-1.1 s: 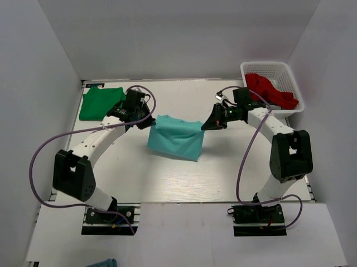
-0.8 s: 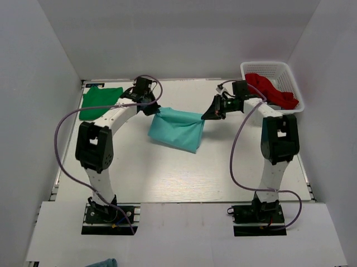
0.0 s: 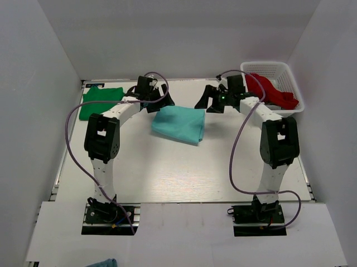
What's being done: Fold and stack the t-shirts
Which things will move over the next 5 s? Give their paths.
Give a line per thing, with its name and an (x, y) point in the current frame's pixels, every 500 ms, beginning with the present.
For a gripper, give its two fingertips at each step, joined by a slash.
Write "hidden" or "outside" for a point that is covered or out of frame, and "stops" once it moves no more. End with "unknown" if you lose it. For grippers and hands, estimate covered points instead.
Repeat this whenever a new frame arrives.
teal t-shirt: (179, 124) (179, 121) (178, 121) (178, 121) (178, 121) (176, 122) (176, 122) (174, 122) (165, 123) (143, 113) (120, 106)
robot's left gripper: (160, 109)/(173, 104) (161, 111)/(174, 106) (156, 99)/(170, 95) (165, 128)/(178, 123) (160, 133)/(173, 128) (151, 118)/(166, 114) (148, 121)/(163, 120) (157, 120)/(161, 120) (155, 118)/(155, 118) (130, 97)/(130, 97) (110, 90)/(110, 90)
robot's right gripper: (195, 107)/(206, 111) (187, 109)/(197, 113) (188, 106)/(199, 109) (183, 130)/(193, 132) (185, 132)/(195, 135) (188, 123)/(200, 123) (195, 123)/(208, 123) (201, 124)/(216, 124) (207, 129)/(222, 128) (209, 126)/(226, 126) (211, 125)/(228, 126)

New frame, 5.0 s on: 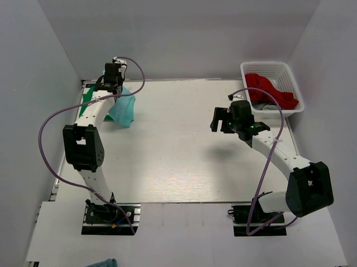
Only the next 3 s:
teal t-shirt: (120, 106) (116, 100) (109, 98) (103, 104) (99, 105) stops
robot's left gripper: (110, 90)/(110, 90) (108, 83)/(108, 83) (95, 82)/(95, 82) (90, 92)/(90, 92) (75, 87)/(92, 87) (98, 97)/(115, 90) (139, 148)/(152, 144)
robot's right gripper: (211, 125)/(228, 126) (211, 125)/(228, 126) (211, 127)/(227, 127) (208, 126)/(224, 126) (207, 125)/(223, 126) (211, 133)/(227, 134) (218, 152)/(233, 154)

